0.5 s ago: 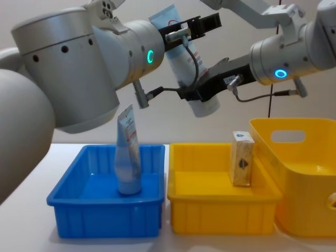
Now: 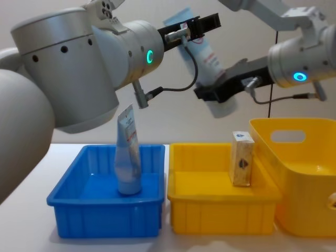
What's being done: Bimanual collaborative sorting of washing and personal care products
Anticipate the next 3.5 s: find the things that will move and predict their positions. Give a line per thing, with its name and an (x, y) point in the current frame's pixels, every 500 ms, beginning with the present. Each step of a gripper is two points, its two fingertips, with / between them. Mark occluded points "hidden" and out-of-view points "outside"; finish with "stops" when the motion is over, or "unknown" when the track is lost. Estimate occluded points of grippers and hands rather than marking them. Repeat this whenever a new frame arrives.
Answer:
light blue and white tube with red logo: (202, 65) (249, 75) (288, 88) (296, 107) (293, 107) (289, 97) (292, 128) (296, 154)
small cream and white box: (242, 159) (242, 159) (242, 159) (242, 159) (242, 159) (242, 159) (224, 165) (211, 169)
right gripper: (204, 96)/(196, 92) (250, 103)/(243, 99) (288, 112)/(284, 109) (293, 128)/(295, 121) (291, 125)/(293, 119) (286, 114)/(290, 110) (283, 112)/(287, 109) (281, 113)/(286, 109)

